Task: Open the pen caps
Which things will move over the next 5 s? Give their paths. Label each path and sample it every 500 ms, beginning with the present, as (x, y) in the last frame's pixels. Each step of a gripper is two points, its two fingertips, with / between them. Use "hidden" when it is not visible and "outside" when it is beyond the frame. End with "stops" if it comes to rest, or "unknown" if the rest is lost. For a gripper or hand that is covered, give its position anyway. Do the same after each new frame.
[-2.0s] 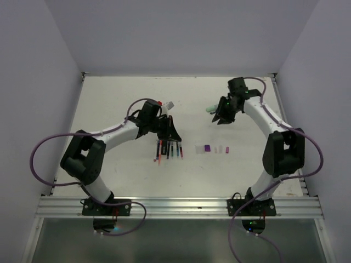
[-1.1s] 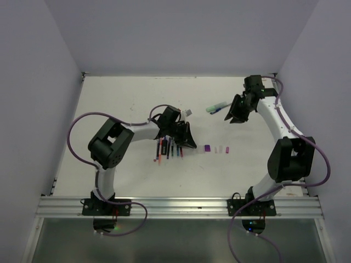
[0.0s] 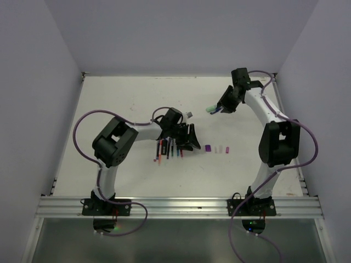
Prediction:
blue pen: (221, 108) (221, 108) (221, 108) (221, 108) (222, 109) (223, 114) (216, 117) (202, 117) (198, 120) (197, 121) (190, 114)
blue pen cap: (214, 112) (214, 112) (214, 112) (214, 112) (216, 113) (218, 120) (211, 125) (200, 127) (195, 130) (194, 132) (188, 133)
robot's left gripper: (193, 149)/(200, 148) (189, 142)/(198, 142) (182, 134)/(190, 134) (178, 131)/(187, 131) (177, 129)/(186, 128) (178, 129)/(186, 129) (186, 126)/(193, 125) (192, 130)/(198, 130) (196, 130)/(196, 130) (195, 133)/(195, 133) (189, 129)/(189, 129)
robot's right gripper: (217, 108)/(221, 111) (219, 103)/(223, 106) (220, 105)/(224, 108) (220, 106)/(224, 108) (219, 108)/(223, 111) (222, 112)/(222, 112) (214, 115)/(214, 115) (201, 119)/(201, 119) (198, 120)/(198, 120) (196, 123)/(196, 123) (188, 118)/(188, 118)

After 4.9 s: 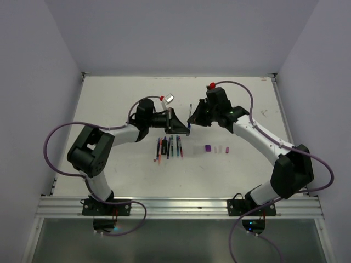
blue pen: (190, 118) (191, 104) (181, 117) (161, 133) (151, 145) (152, 149) (147, 152) (144, 152) (145, 152) stops
blue pen cap: (188, 131) (181, 136) (157, 117) (140, 123) (131, 127) (131, 127) (133, 129) (132, 139) (155, 138) (181, 141) (189, 147)
robot's left gripper: (190, 131)/(190, 131) (185, 140)/(185, 140) (159, 117)/(159, 117) (133, 125)/(133, 125) (131, 125)/(131, 125) (132, 127)/(132, 127) (133, 128)/(133, 128) (133, 136)/(133, 136) (149, 138)/(149, 138) (184, 143)/(184, 143) (190, 147)/(192, 147)
robot's right gripper: (189, 121)/(189, 121) (192, 104)/(192, 104) (182, 119)/(182, 119) (156, 139)/(156, 139) (152, 146)/(152, 146) (152, 153)/(153, 153) (150, 153)/(153, 153) (154, 147)/(157, 148) (172, 115)/(175, 116) (199, 113)/(202, 114) (200, 109)/(203, 111)

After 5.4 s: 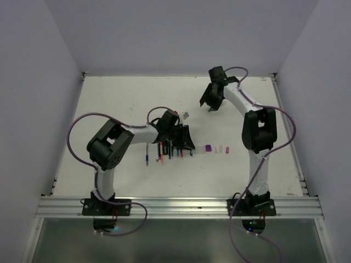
pale green highlighter: hidden (217, 106) (217, 106) (217, 107) (206, 110) (195, 115) (195, 118) (190, 121) (186, 122) (184, 122) (182, 122)
green highlighter cap: (211, 109) (211, 109) (211, 109) (211, 111) (203, 117) (194, 123) (194, 126) (191, 129) (188, 130) (185, 130) (184, 131)
robot's left gripper: (191, 148)/(195, 148) (189, 148)/(196, 147) (191, 138)/(198, 139) (185, 130)/(192, 130) (184, 126)/(190, 125) (187, 126)/(192, 125) (185, 124)/(190, 123) (179, 115)/(183, 111) (182, 116)/(186, 113) (187, 115)/(187, 115) (185, 114)/(186, 114)
robot's right gripper: (202, 106)/(209, 110) (209, 101)/(219, 107) (212, 101)/(221, 107) (217, 105)/(218, 106) (208, 104)/(210, 105) (193, 114)/(196, 116) (195, 118)/(198, 119) (189, 123)/(192, 124) (184, 120)/(186, 121) (182, 121)/(185, 121) (183, 128)/(189, 129)

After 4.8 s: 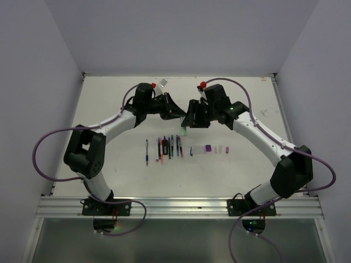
pale green highlighter: (183, 122) (182, 122) (181, 121) (182, 121) (166, 110) (148, 131) (138, 149) (136, 158) stops
green highlighter cap: (184, 131) (184, 131) (183, 130) hidden hidden hidden hidden (236, 150) stops
robot's left gripper: (185, 115)/(186, 114) (185, 114)/(185, 114) (184, 113)/(184, 112) (181, 114)/(182, 113) (167, 100)/(168, 100) (150, 123)/(151, 122) (136, 146)/(137, 146) (138, 151)/(139, 151) (138, 151)/(143, 149) (134, 150)/(142, 148) (129, 137)/(145, 132)
robot's right gripper: (182, 125)/(190, 126) (181, 130)/(185, 131) (179, 132)/(184, 133) (181, 134)/(184, 134) (183, 150)/(187, 150) (215, 140)/(219, 141) (235, 144)/(239, 145) (233, 152)/(237, 153) (232, 152)/(236, 153) (229, 150)/(238, 153) (233, 140)/(253, 147)

